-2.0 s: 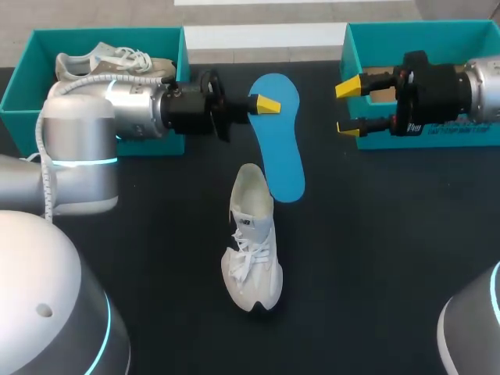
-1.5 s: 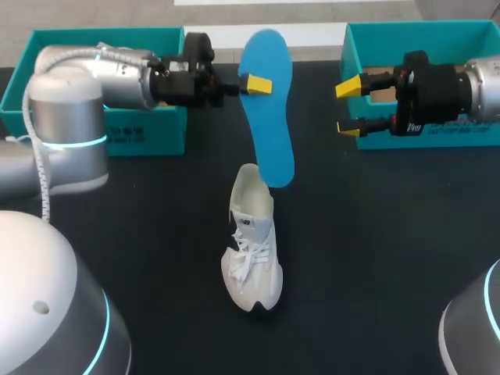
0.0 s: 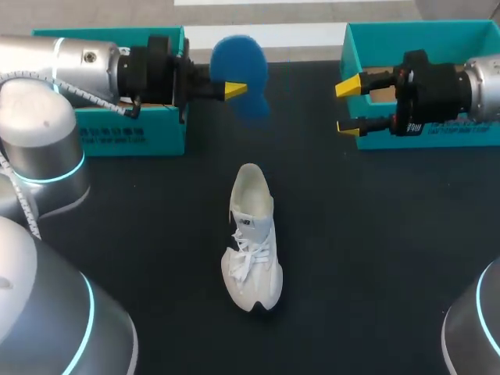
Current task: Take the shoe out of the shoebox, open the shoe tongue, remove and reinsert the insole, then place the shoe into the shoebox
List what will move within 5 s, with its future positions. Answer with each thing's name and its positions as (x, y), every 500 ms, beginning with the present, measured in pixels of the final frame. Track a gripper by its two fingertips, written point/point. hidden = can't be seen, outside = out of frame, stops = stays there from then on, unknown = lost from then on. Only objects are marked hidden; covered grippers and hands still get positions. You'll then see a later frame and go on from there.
black and blue insole: (241, 77) (241, 80) (241, 83) (242, 89) (250, 95) (265, 99) (275, 97) (285, 95) (293, 87) (300, 75) (308, 73)
robot's left gripper: (246, 86)/(246, 89) (246, 82)/(246, 86) (246, 86)/(246, 89) (246, 90)/(246, 93) (254, 99)/(254, 101) (273, 105)/(273, 107) (289, 100)/(289, 102) (293, 99)/(293, 101) (280, 85)/(281, 109) (235, 88)/(234, 134) (218, 113)/(219, 158)
robot's right gripper: (335, 98)/(337, 129) (336, 98)/(337, 129) (336, 98)/(337, 129) (335, 98)/(337, 129) (320, 95)/(323, 127) (294, 102)/(297, 123) (284, 110)/(286, 122) (282, 117)/(282, 118) (289, 112)/(289, 113) (294, 108)/(294, 109) (296, 109)/(296, 110)

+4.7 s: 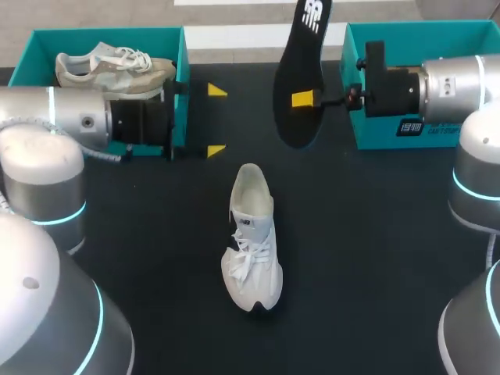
black and blue insole: (303, 70) (309, 77) (304, 90) (290, 100) (273, 108) (256, 115) (246, 123) (244, 129) (244, 133) (246, 139) (247, 145)
robot's left gripper: (223, 102)/(223, 147) (219, 111)/(219, 156) (212, 125)/(212, 168) (208, 155)/(204, 195) (211, 170)/(202, 209) (208, 176)/(200, 215) (210, 178)/(202, 217) (214, 175)/(208, 213) (221, 169)/(215, 207) stops
robot's right gripper: (292, 105)/(292, 105) (296, 110)/(296, 111) (294, 122)/(294, 121) (282, 148)/(282, 148) (268, 150)/(268, 150) (253, 159)/(253, 159) (241, 159)/(241, 158) (240, 166)/(240, 165) (239, 168)/(239, 167) (243, 174)/(243, 174) (244, 180)/(244, 179)

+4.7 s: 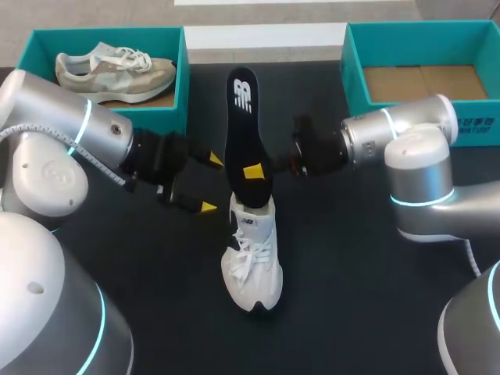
black and blue insole: (247, 141) (247, 148) (248, 157) (249, 168) (250, 174) (251, 173) (251, 173) (251, 173) (252, 176) (252, 196) (252, 198)
robot's right gripper: (244, 176)/(244, 176) (243, 182)/(243, 181) (244, 192)/(244, 191) (245, 203)/(245, 202) (246, 210)/(246, 209) (244, 209)/(245, 203) (242, 205)/(243, 199) (242, 192)/(243, 186) (247, 188)/(247, 188) (247, 210)/(247, 210) (246, 202)/(246, 200)

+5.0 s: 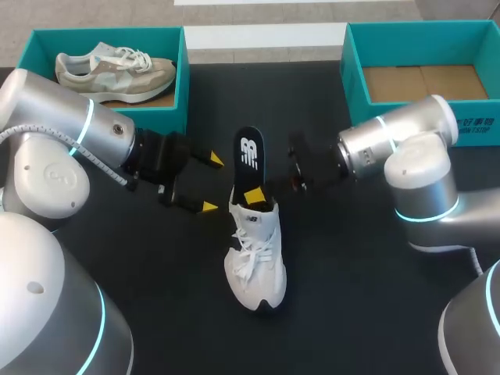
black and blue insole: (252, 198) (251, 202) (252, 212) (252, 211) (252, 218) (253, 224) (254, 225) (254, 231) (254, 233) (254, 230) (254, 227)
robot's right gripper: (246, 202)/(246, 200) (246, 205)/(246, 205) (246, 215)/(247, 214) (247, 201)/(248, 199) (249, 201)/(249, 201) (251, 215)/(251, 215) (252, 200)/(252, 199) (252, 207)/(253, 207) (252, 215)/(253, 215) (250, 206)/(254, 205) (253, 200)/(254, 200)

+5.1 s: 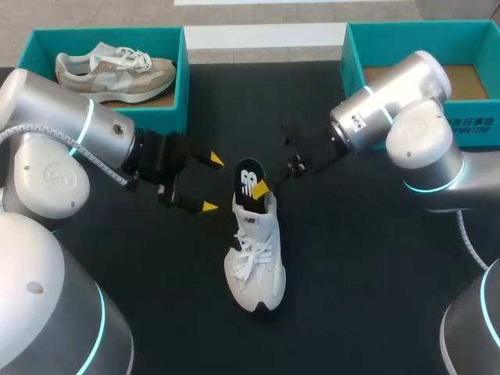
black and blue insole: (254, 227) (254, 228) (253, 228) (253, 230) (253, 235) stops
robot's right gripper: (253, 199)/(253, 199) (252, 206)/(255, 205) (249, 211)/(250, 210) (250, 213)/(250, 213) (248, 224)/(249, 224) (246, 221)/(249, 220) (245, 212)/(249, 210) (245, 195)/(249, 192) (246, 169)/(251, 165) (272, 153)/(278, 151) (282, 155)/(282, 155)

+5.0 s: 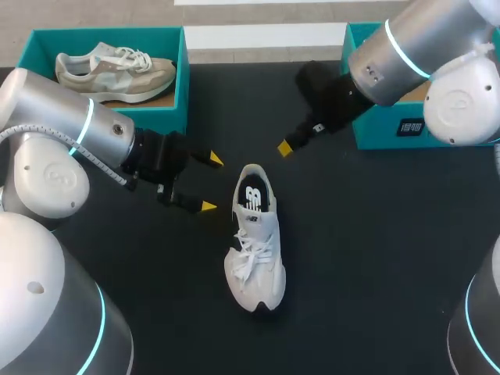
robot's left gripper: (219, 170)/(214, 208) (184, 138)/(180, 177) (156, 118)/(157, 156) stops
robot's right gripper: (282, 155)/(282, 155) (281, 153)/(281, 153) (269, 173)/(269, 173) (257, 174)/(257, 174) (255, 191)/(255, 191) (256, 203)/(256, 203) (255, 221)/(255, 221) (255, 196)/(255, 196) (253, 204)/(253, 204) (246, 213)/(246, 213) (249, 224)/(250, 224)

